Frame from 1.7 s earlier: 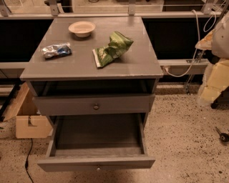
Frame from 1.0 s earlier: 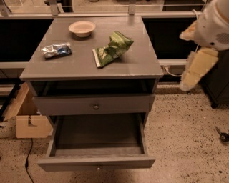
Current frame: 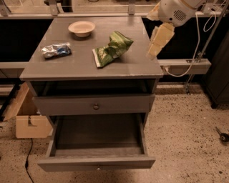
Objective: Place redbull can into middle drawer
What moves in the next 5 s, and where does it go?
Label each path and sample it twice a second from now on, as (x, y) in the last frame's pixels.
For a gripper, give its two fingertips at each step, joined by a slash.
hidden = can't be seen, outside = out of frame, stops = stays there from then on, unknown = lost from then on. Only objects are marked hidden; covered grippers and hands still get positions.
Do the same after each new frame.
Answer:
robot gripper with yellow padded fingers: (150, 58)/(147, 16) (127, 56)/(126, 15) (102, 56)/(101, 17) (87, 54)/(85, 19) (80, 54)/(80, 21) (77, 54)/(79, 24) (71, 57)/(74, 29) (66, 60)/(70, 33) (63, 61)/(66, 34) (61, 63)/(64, 35) (60, 61)/(63, 43)

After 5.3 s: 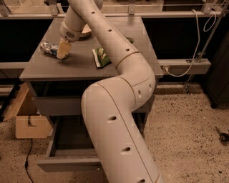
crushed silver and blue Red Bull can: (54, 50) (54, 49) (54, 48) (57, 43) (59, 37) (54, 40) (53, 44) (51, 53) (55, 65) (66, 83) (71, 95)
robot gripper with yellow padded fingers: (60, 58)/(63, 49) (62, 56)/(64, 47) (63, 55)/(64, 46) (66, 51)/(68, 41) (69, 47)/(71, 36) (66, 50)/(68, 37) (65, 54)/(67, 40) (64, 65)/(66, 48) (67, 80)/(70, 63) (74, 98)/(79, 81) (79, 109)/(83, 93)

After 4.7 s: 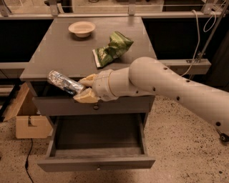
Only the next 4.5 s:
crushed silver and blue Red Bull can: (66, 83) (73, 101) (80, 112) (87, 121) (94, 130) (96, 134) (97, 138) (97, 140) (96, 138) (96, 137)
robot gripper with yellow padded fingers: (74, 98)/(79, 81) (82, 114)/(85, 98) (88, 125)/(91, 110) (94, 133)/(97, 119) (100, 140)/(103, 128) (102, 143)/(105, 131) (102, 146)/(106, 135) (101, 148)/(106, 135) (101, 148)/(109, 128) (101, 147)/(112, 120)

